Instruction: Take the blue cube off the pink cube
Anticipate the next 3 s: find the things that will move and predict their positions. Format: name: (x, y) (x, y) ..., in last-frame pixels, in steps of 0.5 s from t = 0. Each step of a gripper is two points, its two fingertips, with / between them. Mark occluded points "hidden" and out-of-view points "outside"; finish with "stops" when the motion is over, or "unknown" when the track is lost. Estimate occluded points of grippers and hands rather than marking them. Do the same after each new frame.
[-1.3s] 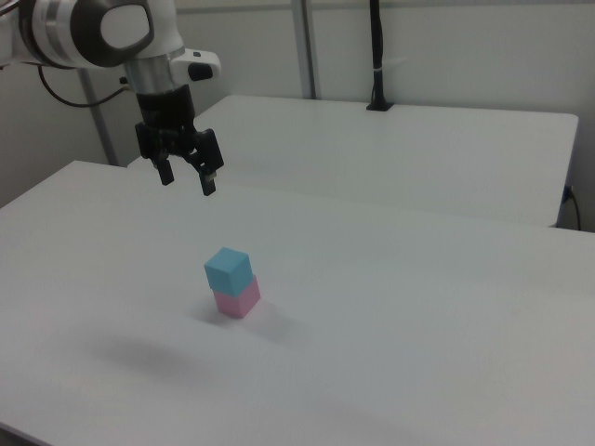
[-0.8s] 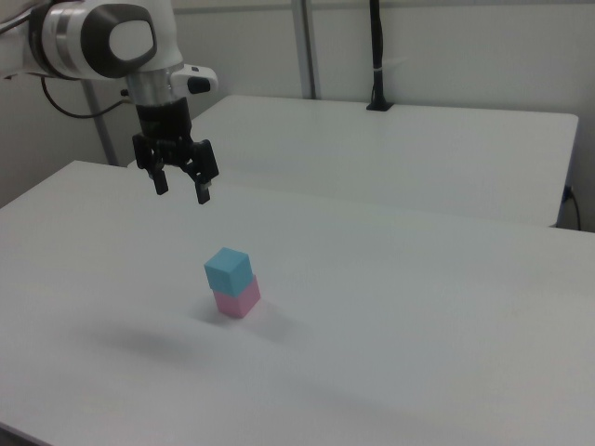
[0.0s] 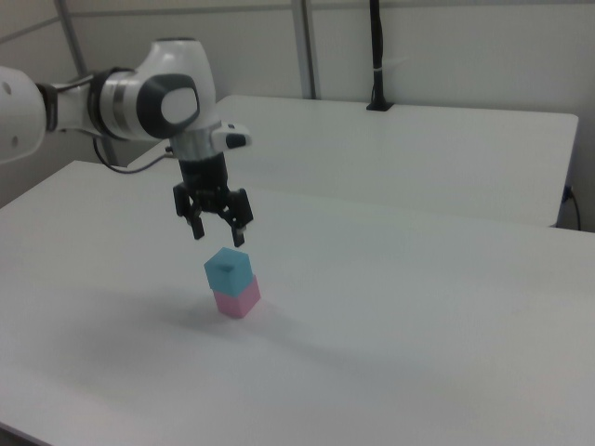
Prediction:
blue cube: (229, 271) (253, 276) (278, 280) (303, 285) (361, 357) (377, 379) (380, 383)
gripper: (237, 244)/(200, 238) (246, 274)/(210, 269) (243, 271)/(219, 267) (308, 284)/(279, 280) (387, 360)/(352, 358) (402, 388)/(356, 386) (379, 328)/(330, 321)

